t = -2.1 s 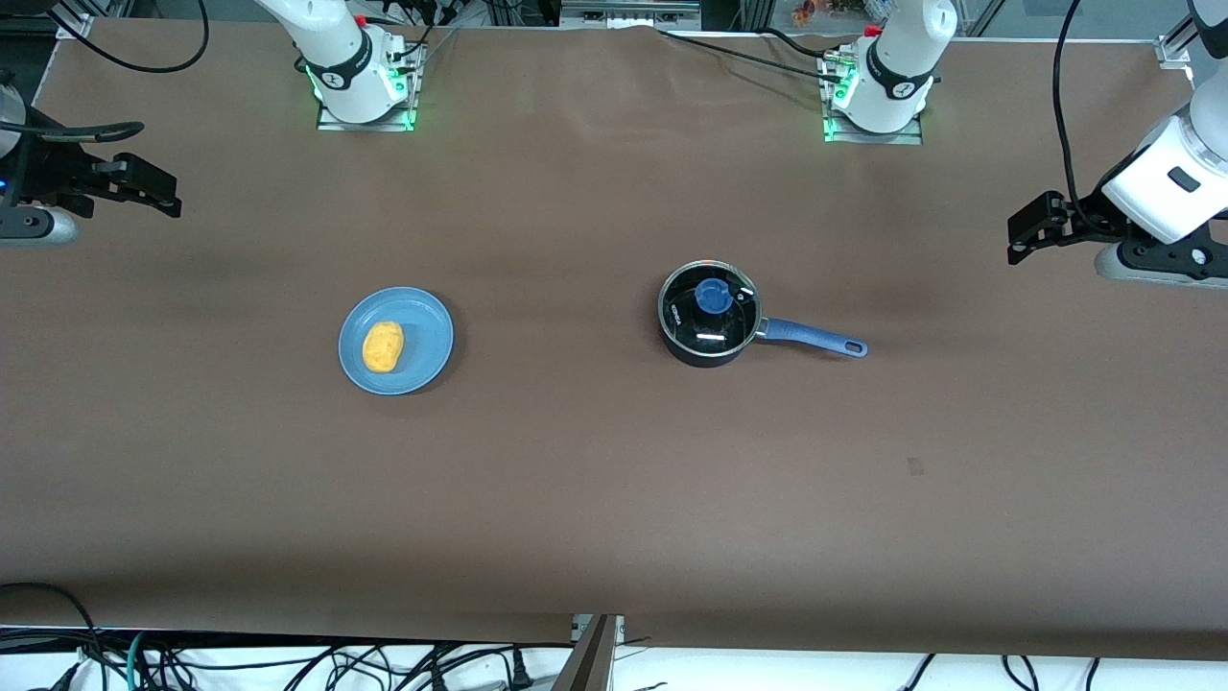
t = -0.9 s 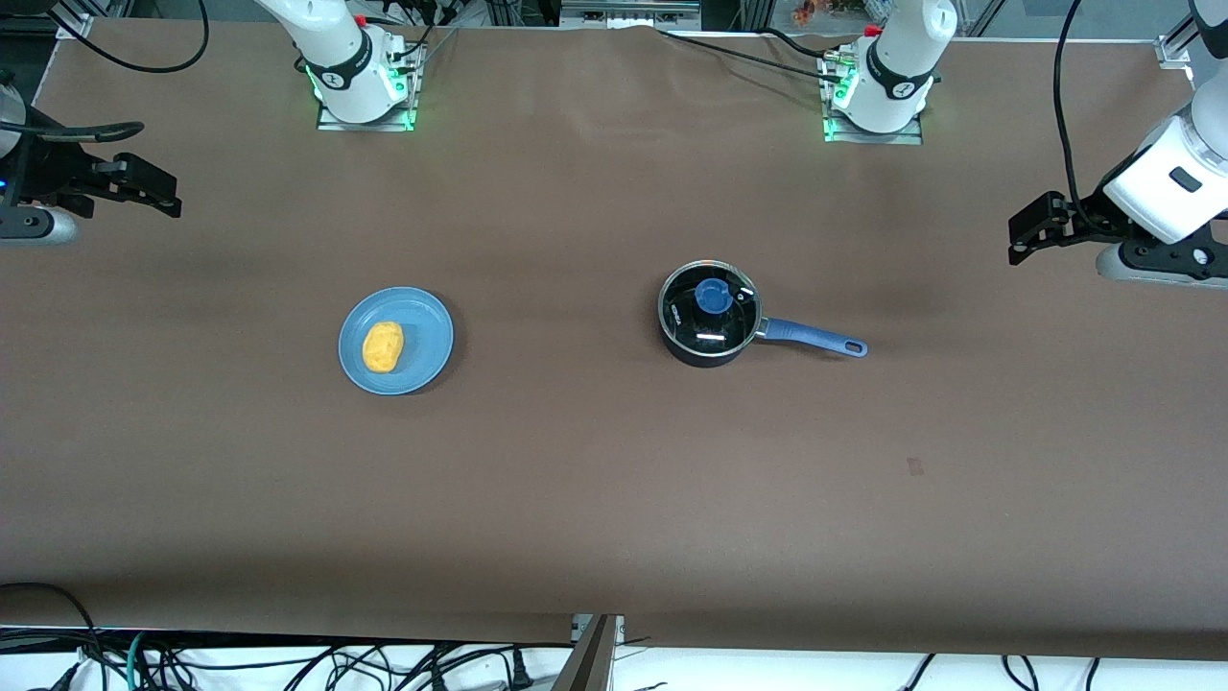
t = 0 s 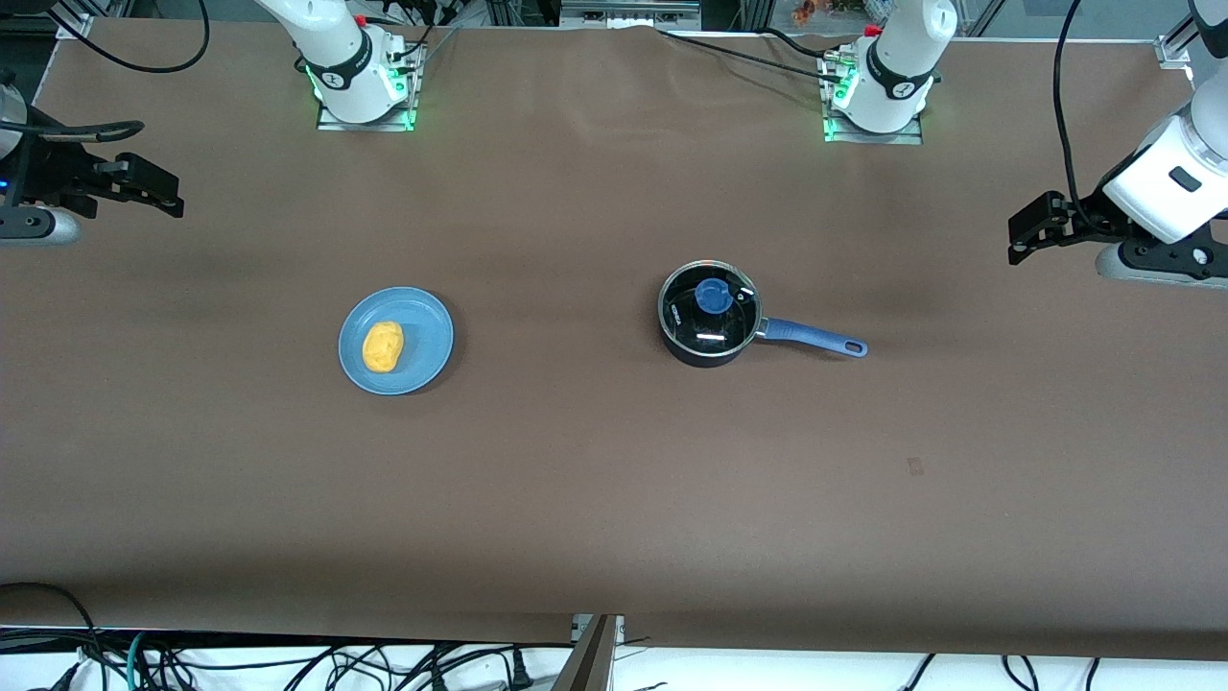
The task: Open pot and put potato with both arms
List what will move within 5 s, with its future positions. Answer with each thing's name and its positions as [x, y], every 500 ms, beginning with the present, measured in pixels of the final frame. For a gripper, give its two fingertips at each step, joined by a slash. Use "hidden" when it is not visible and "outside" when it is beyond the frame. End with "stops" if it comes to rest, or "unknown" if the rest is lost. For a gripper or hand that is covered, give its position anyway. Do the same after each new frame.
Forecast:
robot's left gripper: [1012, 258]/[1093, 266] [1008, 262]/[1088, 271] [1007, 264]/[1086, 273] [1006, 265]/[1086, 273] [1006, 265]/[1086, 273] [1006, 265]/[1085, 274] [977, 285]/[1051, 295] [908, 305]/[968, 312] [763, 306]/[817, 297] [692, 318]/[743, 305] [683, 299]/[734, 288]
robot's right gripper: [99, 211]/[179, 211] [110, 226]/[187, 225] [155, 248]/[228, 244] [198, 275]/[267, 273] [255, 291]/[318, 296] [305, 303]/[360, 316] [322, 302]/[378, 316] [331, 314]/[384, 328] [346, 338]/[395, 355] [356, 338]/[402, 355] [356, 337]/[401, 354]

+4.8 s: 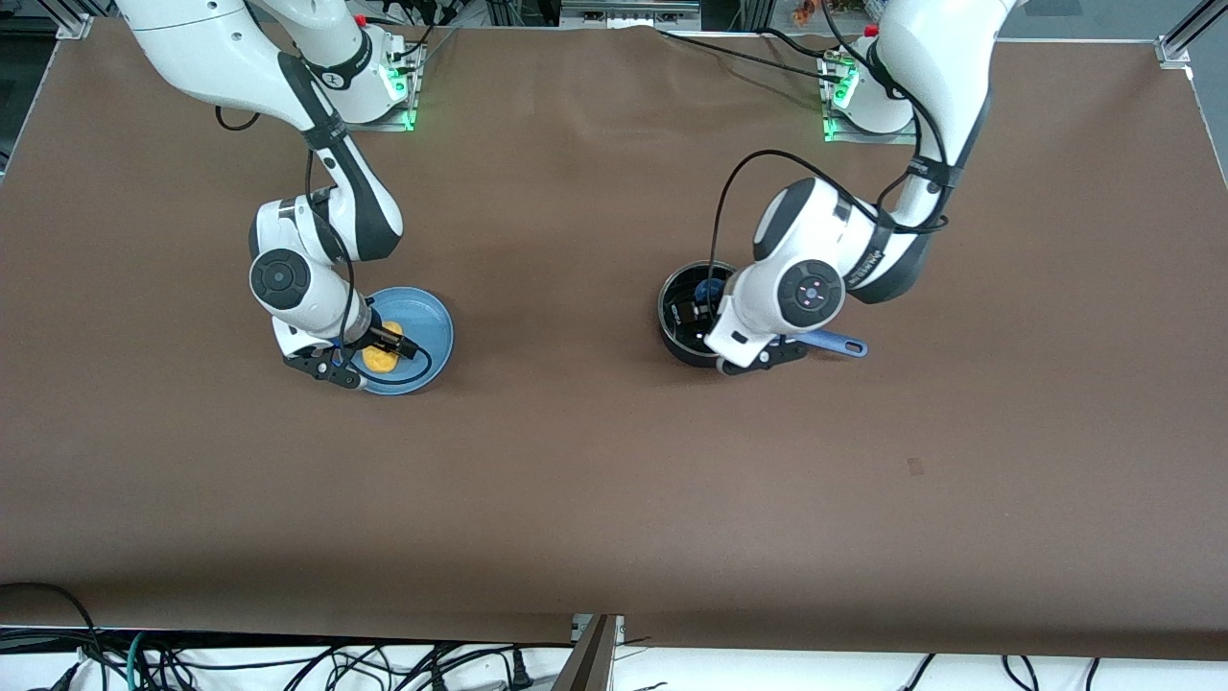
yellow potato: [384, 347] [380, 346] [386, 346] [392, 347] [453, 349] [598, 333] [682, 325] [702, 314] [711, 318] [721, 326] [706, 311]
glass lid with blue knob: [708, 307] [708, 307] [727, 319] [746, 331] [850, 355] [972, 357] [947, 375] [939, 379] stops
robot's left gripper: [691, 308]/[742, 296] [685, 296]/[727, 286] [698, 295]/[718, 290] [722, 310]/[743, 305] [839, 337]/[862, 335] [967, 337]/[992, 338] [936, 359]/[957, 360] [922, 364]/[961, 367] [931, 367]/[982, 370] [999, 359]/[1063, 361] [1018, 276]/[1093, 284]
robot's right gripper: [359, 336]/[404, 353] [357, 340]/[392, 355] [362, 343]/[389, 354] [371, 348]/[400, 358] [434, 345]/[466, 354] [576, 325]/[607, 338] [669, 317]/[700, 326] [697, 302]/[727, 310] [692, 306]/[725, 315] [670, 298]/[721, 312] [566, 325]/[628, 325]

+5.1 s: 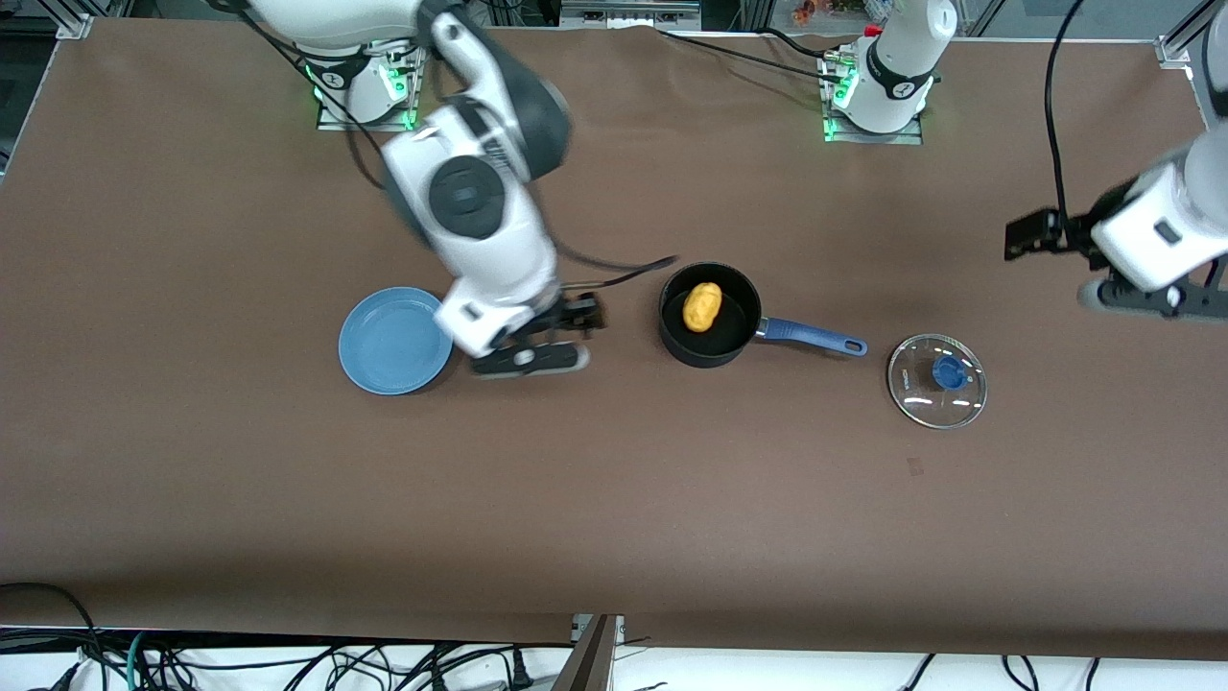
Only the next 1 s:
robot's left gripper: [1010, 253]/[1087, 262] [982, 211]/[1056, 217] [994, 243]/[1068, 248]
robot's right gripper: [519, 338]/[583, 333] [326, 364]/[398, 352] [142, 312]/[223, 302]

